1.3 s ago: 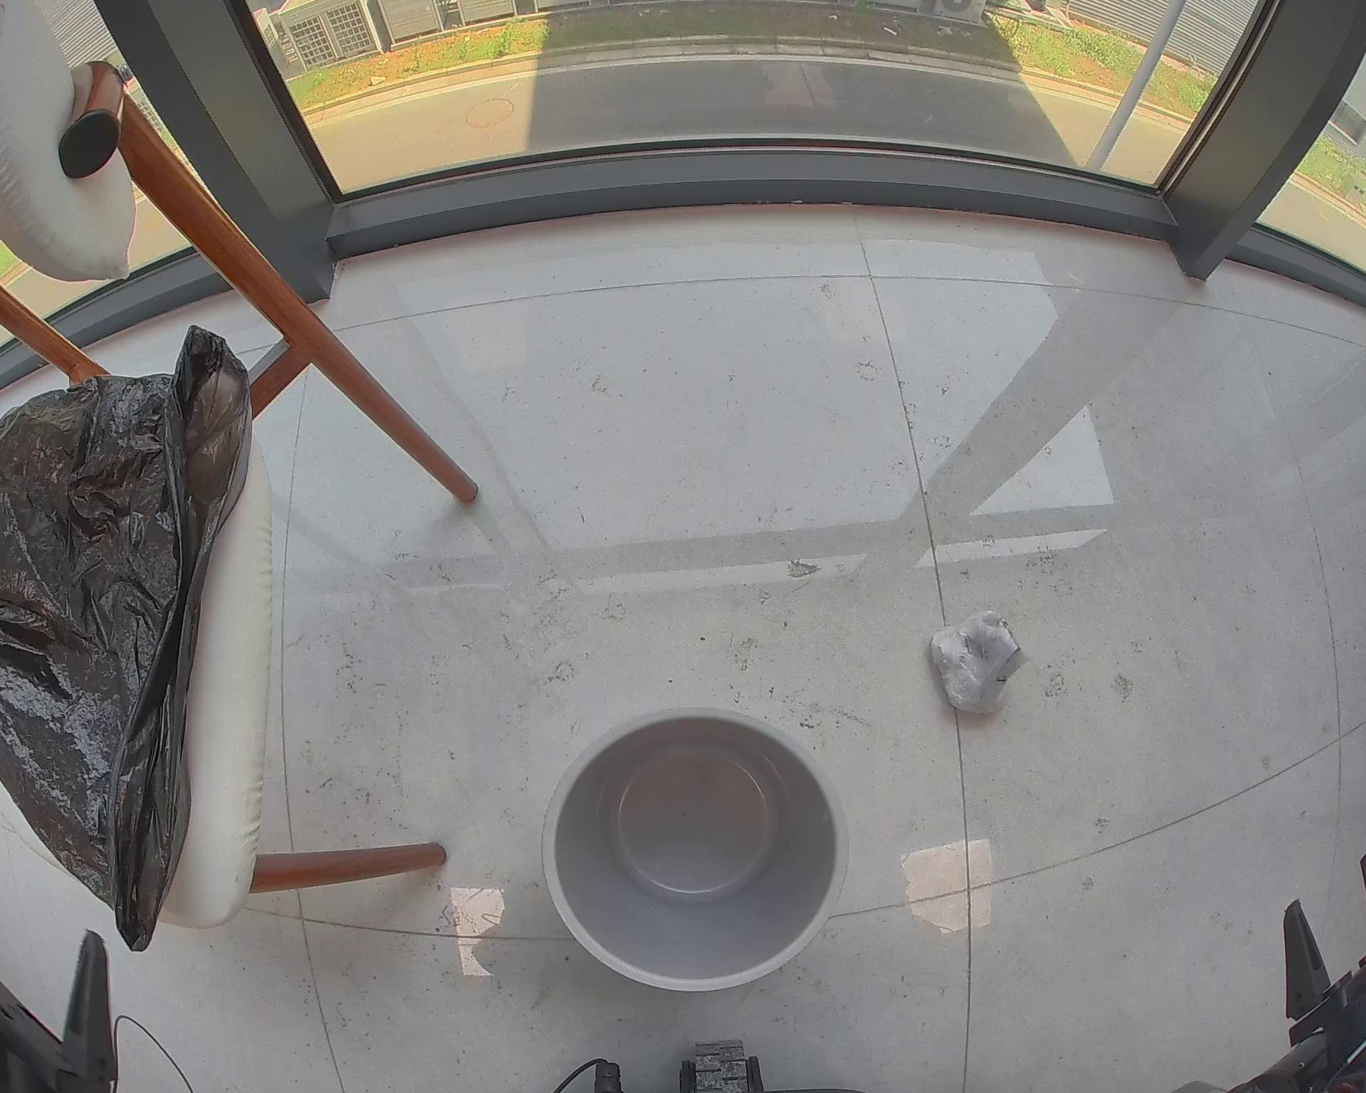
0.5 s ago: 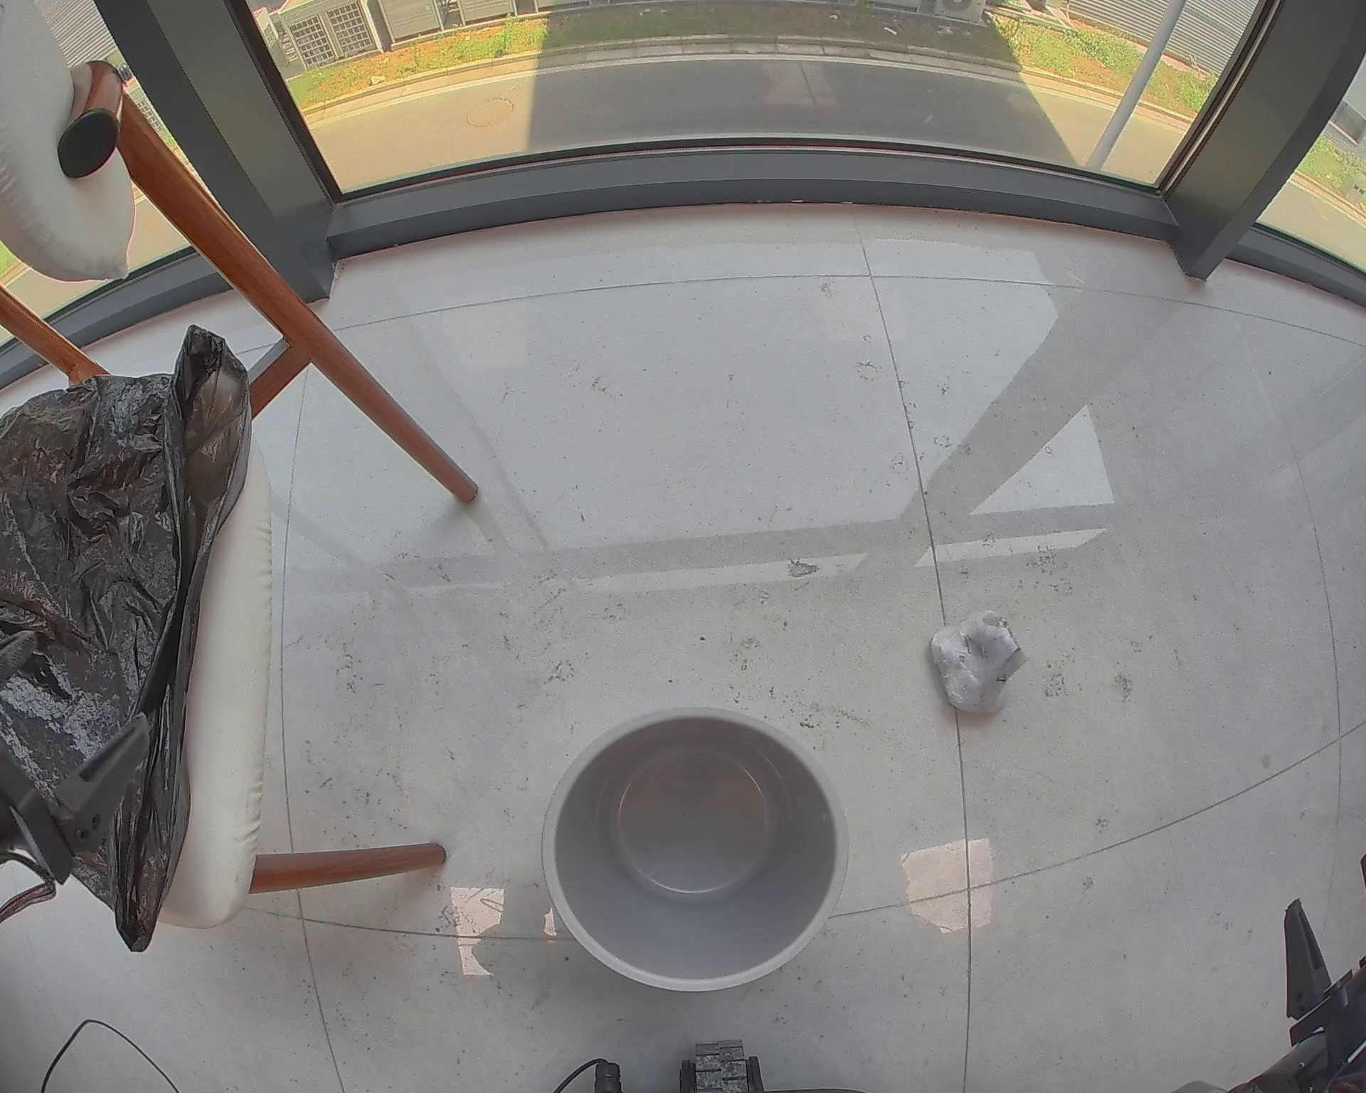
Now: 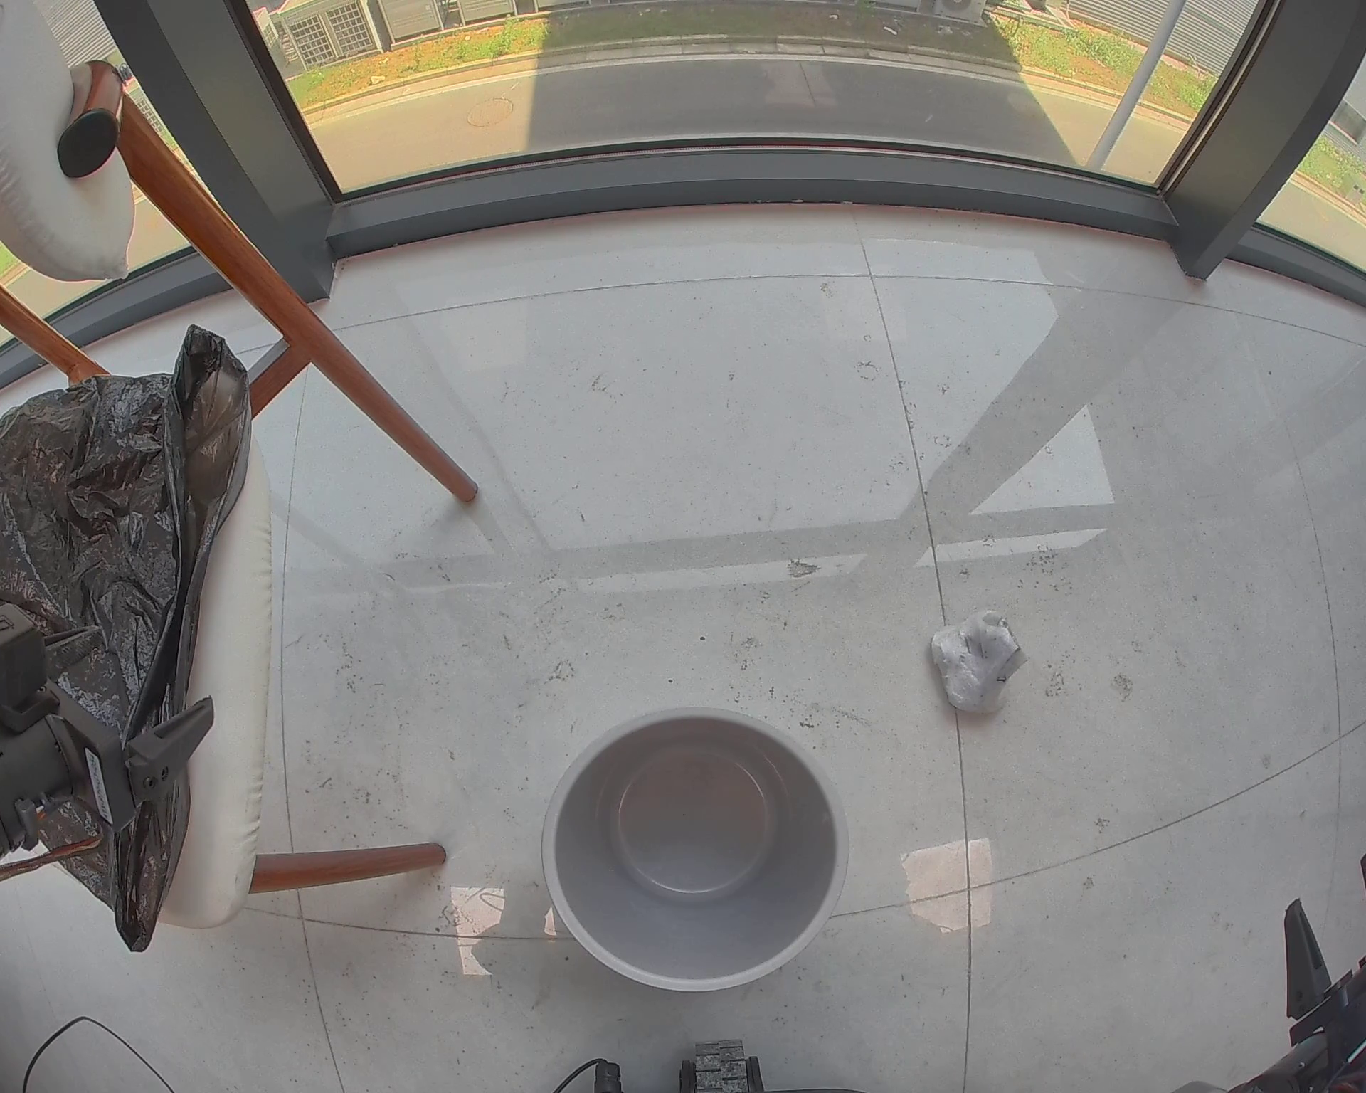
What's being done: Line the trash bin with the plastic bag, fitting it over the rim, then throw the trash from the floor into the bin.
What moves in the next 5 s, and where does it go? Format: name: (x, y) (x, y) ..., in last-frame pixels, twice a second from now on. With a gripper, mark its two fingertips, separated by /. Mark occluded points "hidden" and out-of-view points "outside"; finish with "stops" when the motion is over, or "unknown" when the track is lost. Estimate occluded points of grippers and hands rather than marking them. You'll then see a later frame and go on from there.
black plastic bag: (111, 611) (130, 633) (148, 656) (167, 679) (253, 735) (416, 770) (627, 810) (795, 905) (845, 893) (863, 884) (833, 879)
robot's left gripper: (96, 638)/(203, 702) (134, 653)/(219, 706) (195, 697)/(201, 701) (257, 820)/(263, 825) (349, 932)/(352, 945) (558, 1043)/(563, 1059) (867, 1049)/(875, 1063) outside outside (1025, 1042)/(1032, 1050) (912, 946)/(919, 951)

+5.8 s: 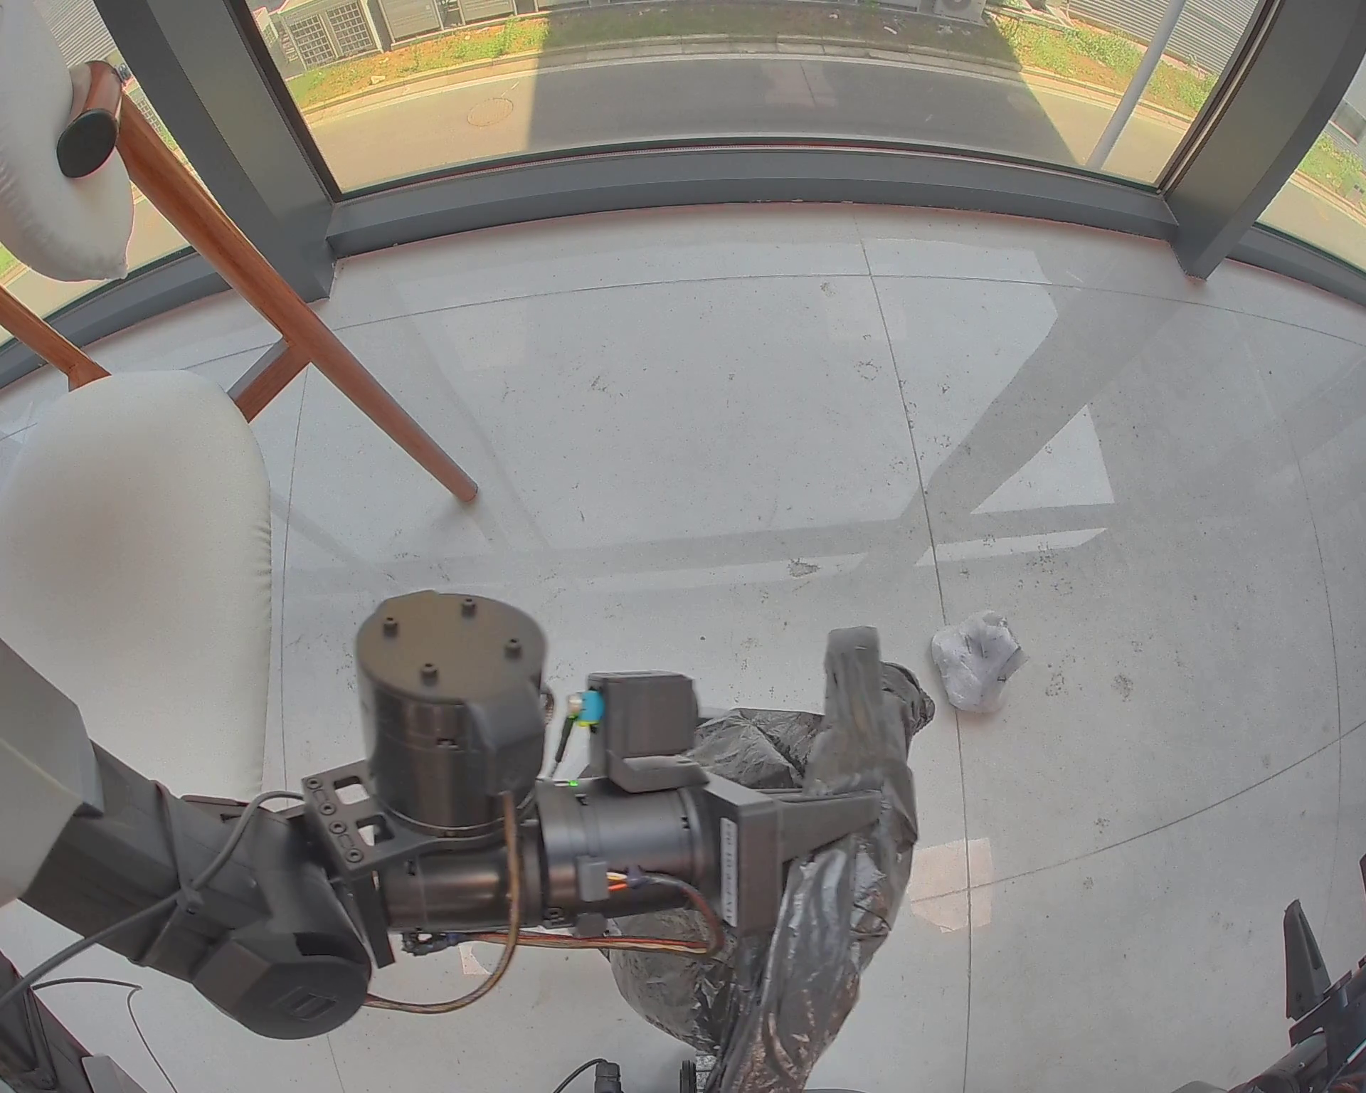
black plastic bag: (773, 862) (716, 806) (646, 726) (633, 699) (665, 700) (703, 718) (694, 717) (673, 693) (668, 690) (672, 696) (681, 694)
robot's left gripper: (864, 793)/(871, 794) (783, 739)/(790, 740) (742, 647)/(749, 648) (682, 620)/(688, 621) (672, 608)/(679, 608) (745, 685)/(753, 688) (685, 761)/(692, 767) (668, 703)/(673, 710) (651, 741)/(657, 748) (646, 750)/(651, 757) (659, 762)/(665, 770)
robot's right gripper: (1293, 909)/(1363, 865) (1292, 910)/(1362, 866) (1291, 911)/(1361, 866) (1292, 910)/(1362, 866) (1291, 910)/(1362, 866) (1290, 911)/(1361, 867) (1284, 918)/(1358, 866) (1289, 915)/(1358, 865) (1297, 840)/(1336, 791) (1179, 754)/(1216, 717) (989, 690)/(1065, 669)

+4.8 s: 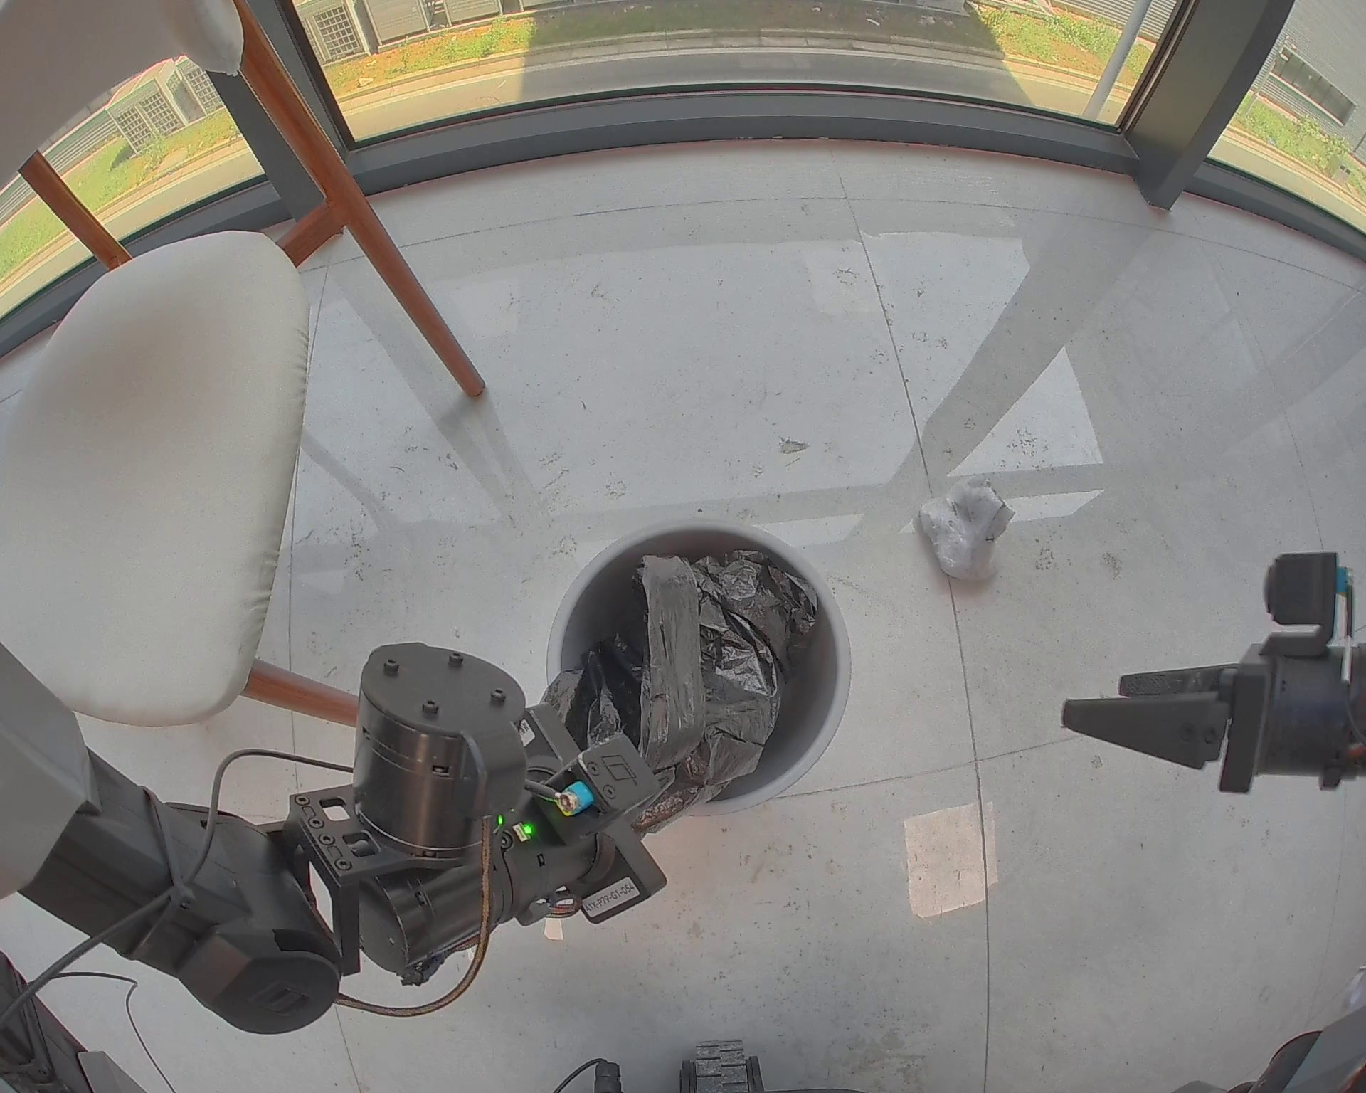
black plastic bag: (675, 696) (691, 692) (694, 717) (691, 726) (696, 730) (696, 723) (696, 716) (692, 710) (679, 711) (674, 728) (684, 733)
robot's left gripper: (654, 763)/(660, 771) (696, 784)/(702, 791) (721, 825)/(726, 833) (732, 837)/(736, 845) (729, 836)/(734, 844) (707, 817)/(712, 825) (663, 784)/(669, 792) (651, 771)/(657, 778) (656, 774)/(662, 782) (681, 794)/(687, 802) (635, 748)/(641, 755)
robot's right gripper: (1070, 719)/(1125, 692) (881, 645)/(986, 627) (752, 681)/(876, 649) (697, 715)/(824, 677) (736, 739)/(858, 702) (825, 756)/(940, 718) (876, 816)/(988, 769) (850, 708)/(964, 681) (789, 687)/(905, 662) (762, 700)/(877, 673) (827, 814)/(935, 771)

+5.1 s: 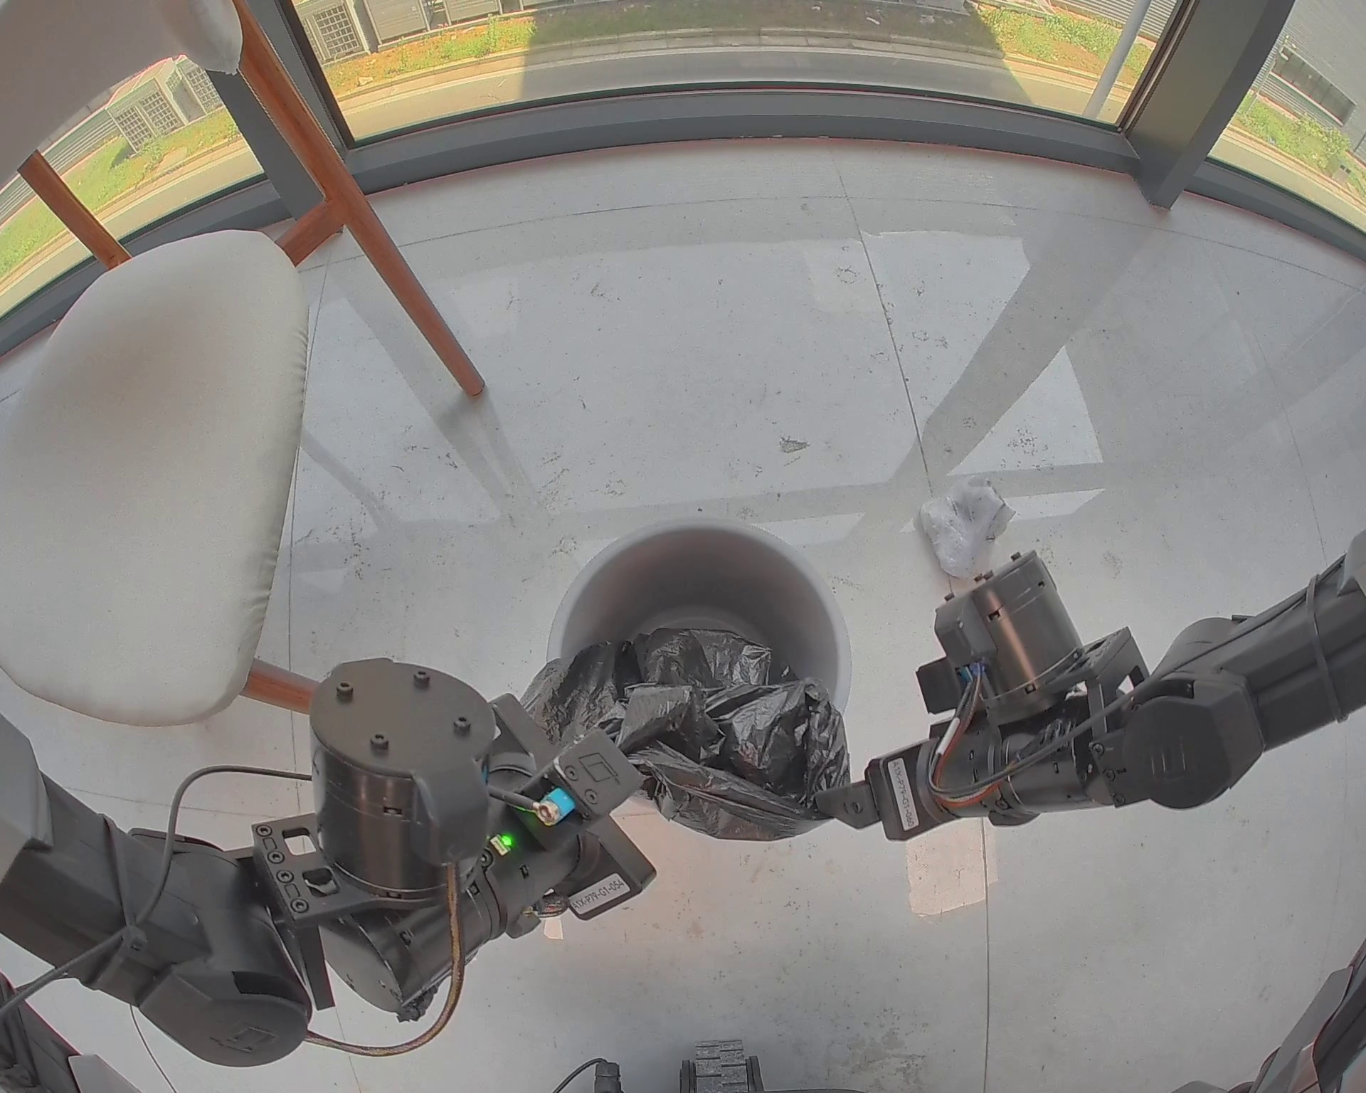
black plastic bag: (687, 732) (670, 713) (670, 717) (677, 713) (683, 709) (701, 691) (719, 673) (736, 655) (760, 653) (777, 662) (773, 675)
robot's left gripper: (625, 740)/(632, 747) (610, 720)/(616, 727) (621, 733)/(627, 740) (616, 725)/(623, 733) (590, 731)/(597, 738) (564, 677)/(571, 682) (590, 639)/(597, 643) (651, 720)/(658, 725) (724, 743)/(731, 748) (676, 699)/(799, 769) (682, 722)/(813, 782)
robot's right gripper: (827, 805)/(936, 763) (762, 750)/(879, 715) (742, 767)/(858, 734) (804, 798)/(822, 792) (824, 749)/(829, 747) (808, 664)/(814, 663) (789, 641)/(794, 640) (848, 649)/(853, 648) (845, 627)/(849, 626) (862, 644)/(867, 643) (882, 657)/(887, 656)

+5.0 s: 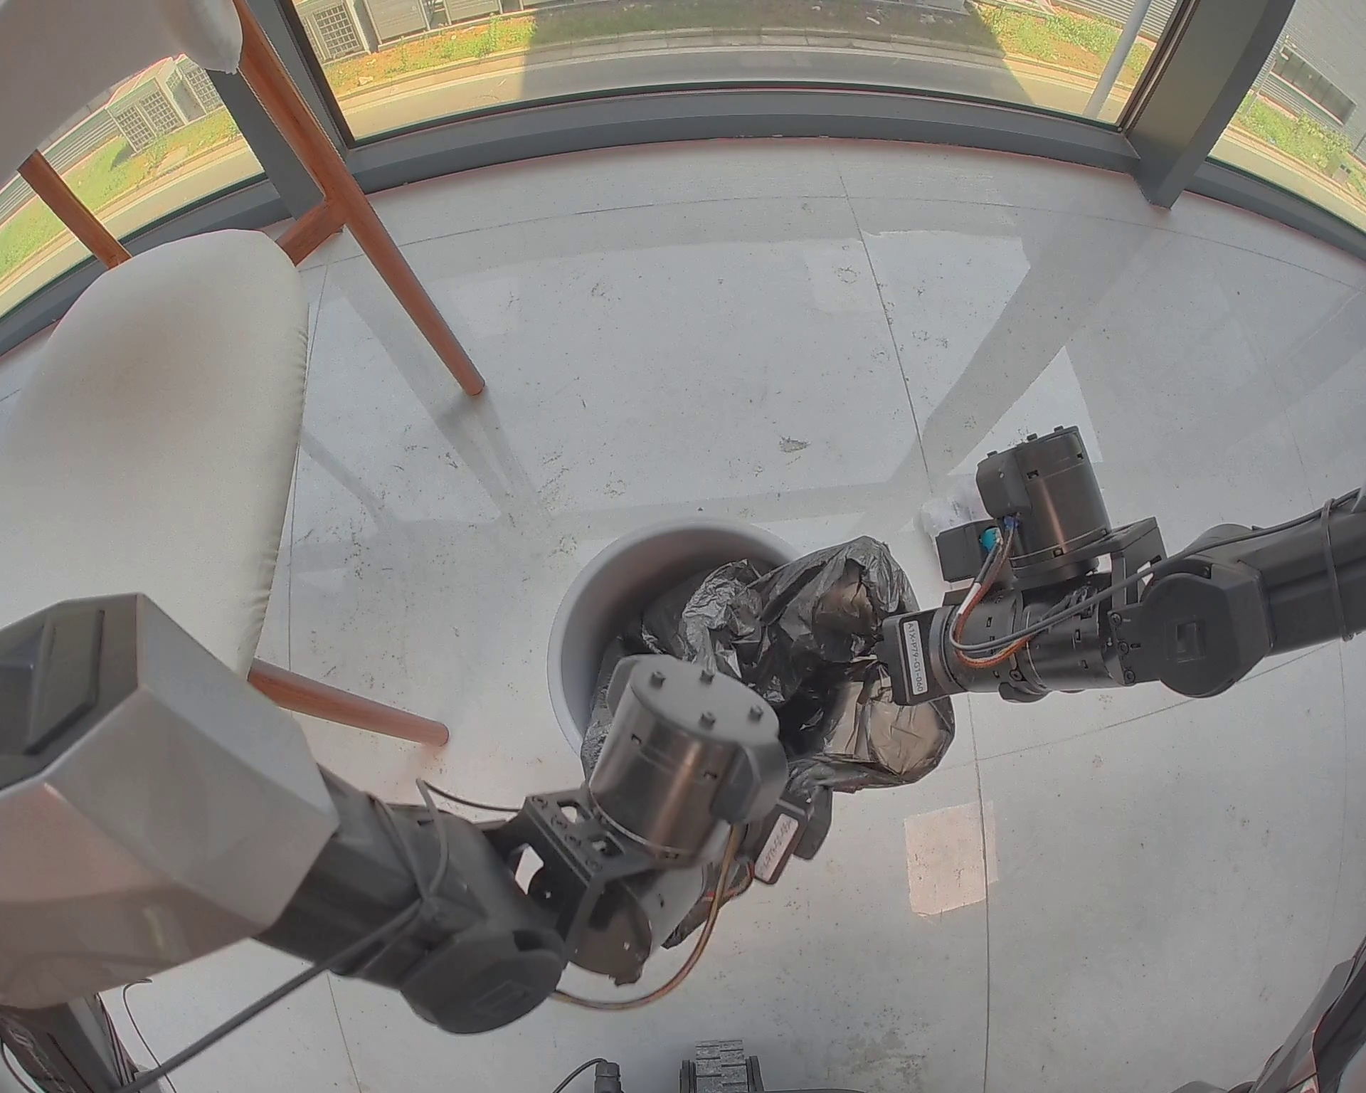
black plastic bag: (773, 675) (759, 704) (768, 715) (768, 709) (773, 675) (747, 634) (730, 634) (712, 634) (706, 638) stops
robot's left gripper: (682, 722)/(813, 782) (701, 833)/(826, 915) (650, 705)/(781, 760) (703, 733)/(728, 743) (689, 600)/(696, 602) (623, 512)/(630, 513) (587, 503)/(593, 505) (580, 520)/(587, 522) (500, 560)/(570, 578) (461, 571)/(582, 603) (441, 562)/(566, 594)
robot's right gripper: (882, 657)/(887, 656) (886, 654)/(891, 653) (883, 653)/(888, 652) (886, 640)/(891, 639) (877, 606)/(881, 605) (881, 556)/(886, 556) (892, 540)/(897, 539) (824, 527)/(920, 525) (863, 656)/(959, 635) (806, 660)/(907, 637) (739, 692)/(842, 668)

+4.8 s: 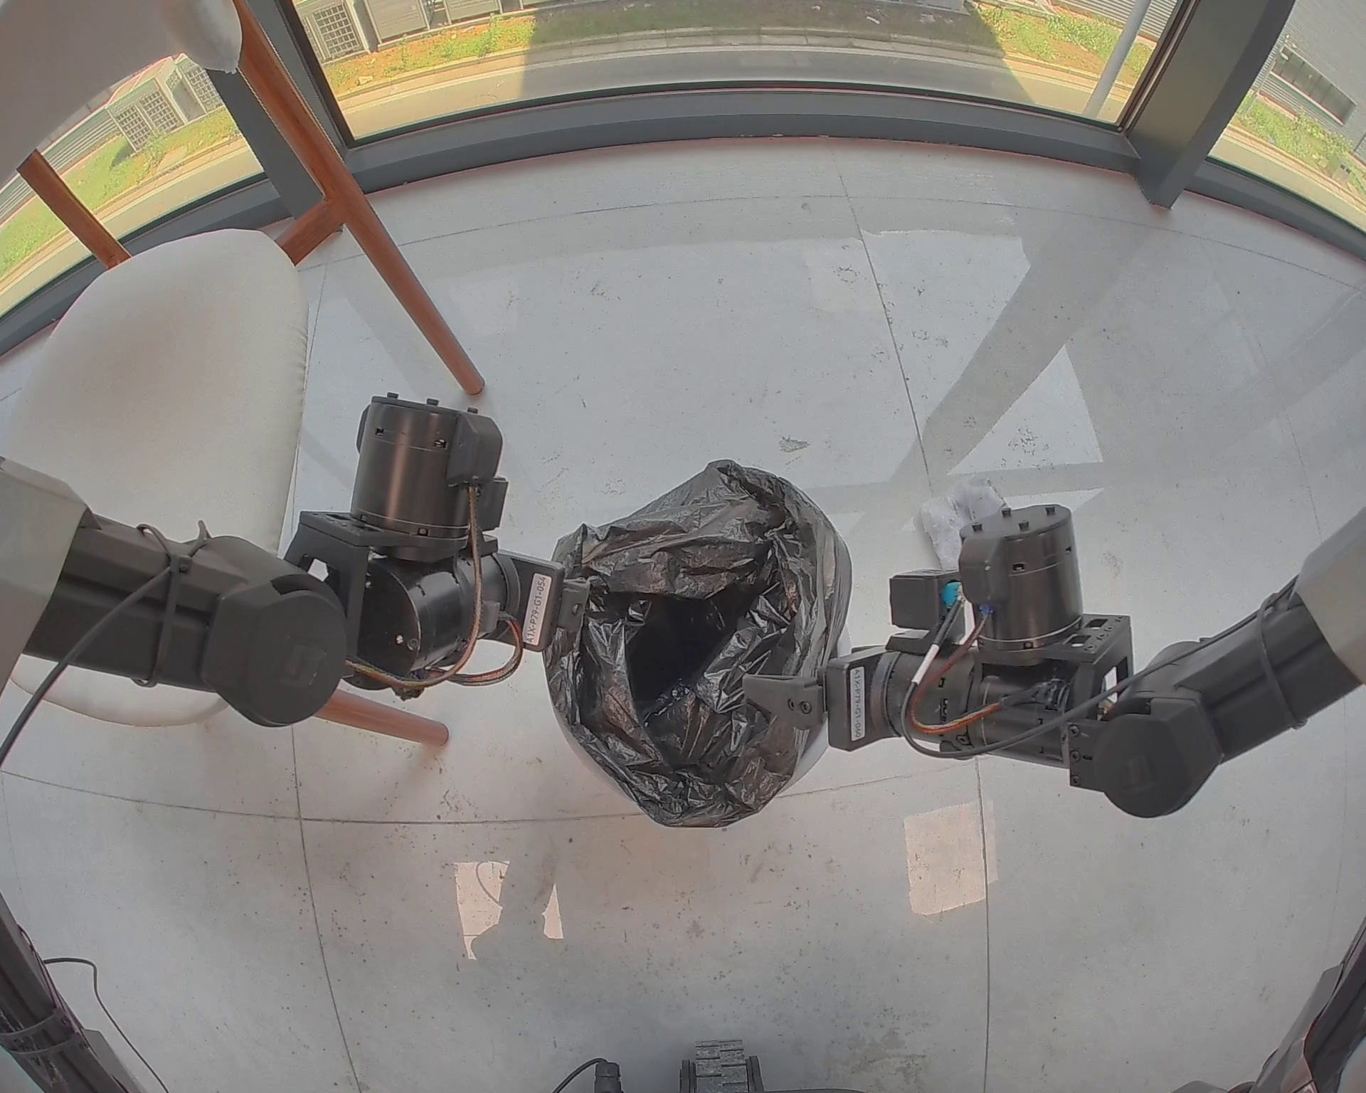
robot's left gripper: (450, 556)/(574, 587) (437, 564)/(563, 595) (438, 566)/(564, 597) (438, 586)/(563, 620) (447, 635)/(570, 669) (513, 719)/(652, 739) (573, 751)/(711, 777) (605, 752)/(739, 767) (595, 774)/(726, 783) (600, 720)/(725, 720) (609, 705)/(711, 703)
robot's right gripper: (751, 688)/(854, 662) (726, 684)/(828, 667) (746, 675)/(760, 672) (811, 714)/(815, 713) (834, 789)/(896, 769) (838, 743)/(941, 719) (850, 726)/(953, 705) (867, 714)/(969, 698) (868, 711)/(969, 695) (872, 694)/(972, 681) (875, 683)/(975, 672)

